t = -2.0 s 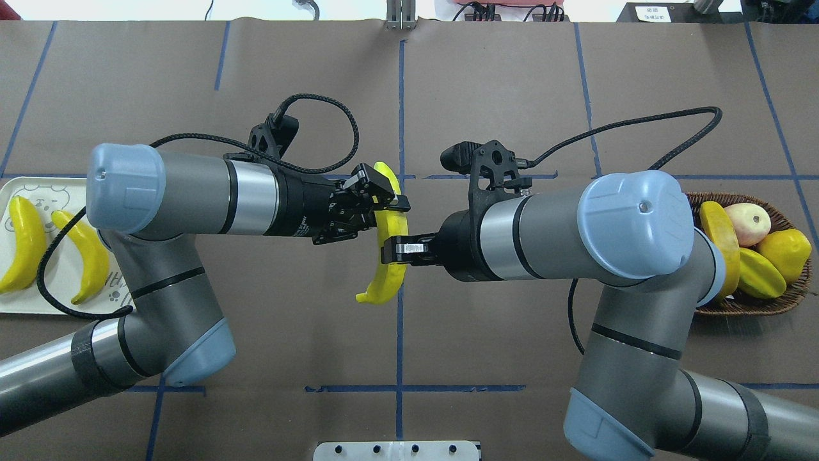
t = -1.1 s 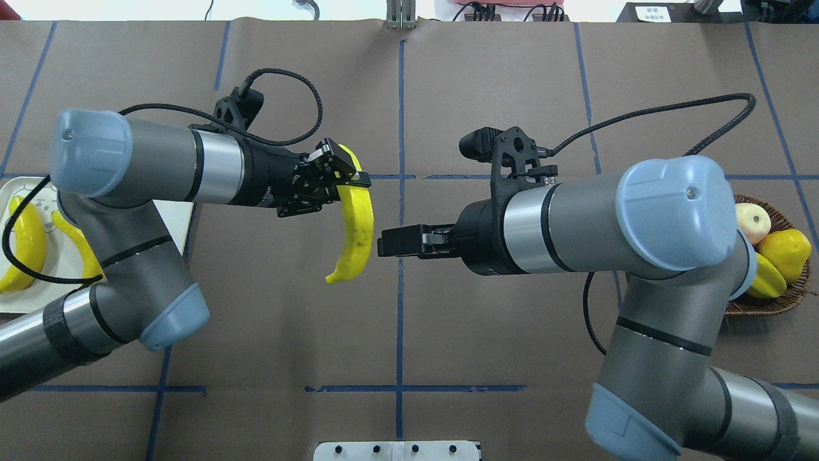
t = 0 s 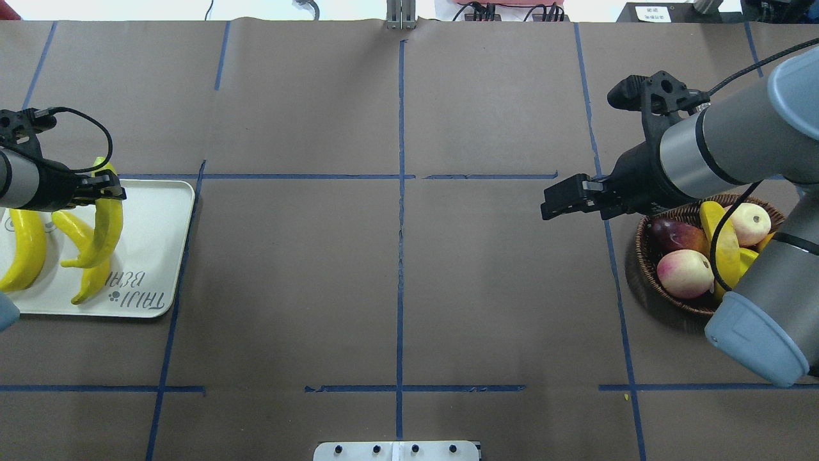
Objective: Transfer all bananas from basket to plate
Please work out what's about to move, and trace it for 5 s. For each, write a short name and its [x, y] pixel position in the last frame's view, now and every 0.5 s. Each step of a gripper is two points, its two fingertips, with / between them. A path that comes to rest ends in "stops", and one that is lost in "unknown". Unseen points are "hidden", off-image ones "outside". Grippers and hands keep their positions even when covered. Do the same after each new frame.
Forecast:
bright yellow banana: [104, 219] [137, 222] stops
darker yellow banana: [722, 248] [722, 248] [722, 248] [722, 248] [722, 248] [723, 248] [729, 248] [736, 243] [733, 227] [565, 209] [448, 212]
robot's left gripper: [107, 198]/[123, 194] [84, 202]/[130, 190] [88, 203]/[135, 191] [92, 205]/[138, 193] [95, 204]/[141, 192] [100, 202]/[145, 189] [101, 201]/[147, 189] [102, 201]/[147, 188] [105, 199]/[151, 186] [184, 180]/[226, 160] [279, 176]/[313, 136]
robot's right gripper: [545, 213]/[599, 213] [587, 217]/[639, 211] [631, 228]/[682, 220] [697, 252]/[747, 241] [703, 242]/[755, 243] [709, 244]/[758, 246] [716, 249]/[738, 249] [727, 242]/[749, 242] [726, 222]/[748, 221] [546, 200]/[567, 199] [428, 212]/[447, 215]

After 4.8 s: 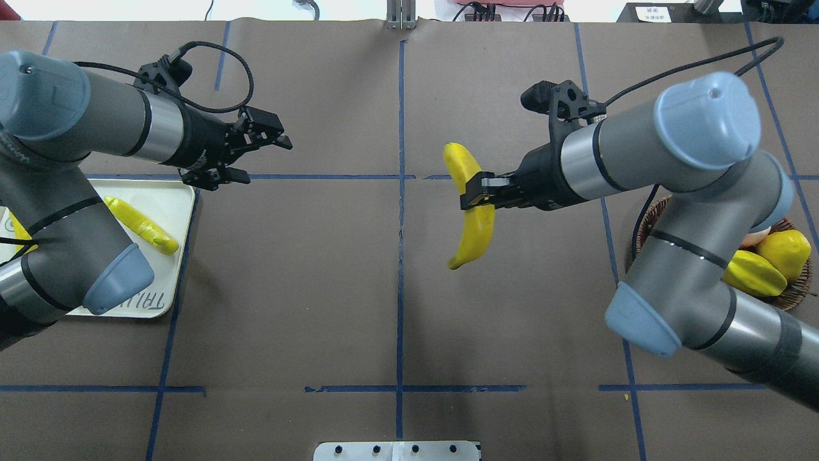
darker yellow banana: [473, 207] [413, 219] [398, 223] [398, 223] [398, 225] [366, 211] [232, 220] [123, 235] [118, 263] stops
robot's left gripper: [246, 176]/[285, 146] [325, 187]/[357, 142] [365, 200]/[399, 156] [389, 202]/[411, 174] [396, 198]/[409, 184] [369, 181]/[381, 167] [232, 177]/[246, 167] [120, 197]/[136, 188] [95, 208]/[125, 191] [76, 201]/[120, 177] [9, 175]/[62, 164]
robot's right gripper: [465, 204]/[485, 205] [400, 220]/[420, 223] [388, 225]/[408, 227] [387, 225]/[407, 227] [386, 223]/[411, 227] [408, 213]/[456, 221] [510, 152]/[557, 168] [581, 154]/[625, 164] [601, 154]/[646, 163] [648, 153]/[695, 154] [728, 151]/[778, 134]

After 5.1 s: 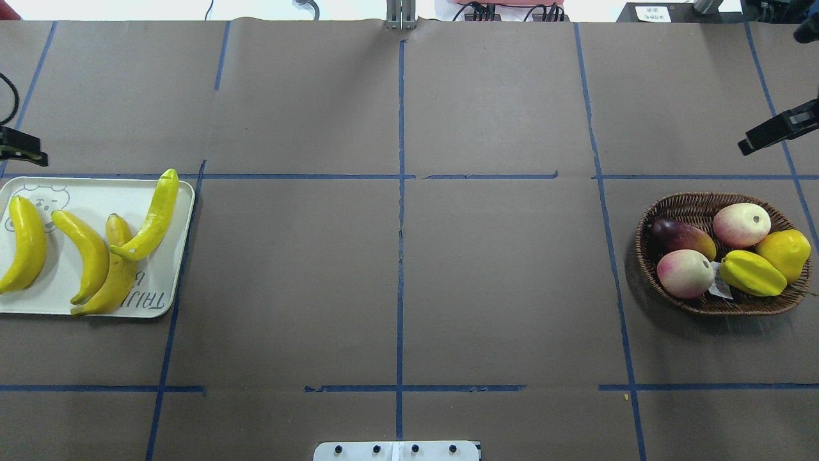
robot's left gripper: outside/[46, 161] outside outside outside stops
robot's right gripper: [742, 149]/[792, 131] outside outside outside outside outside outside outside stops

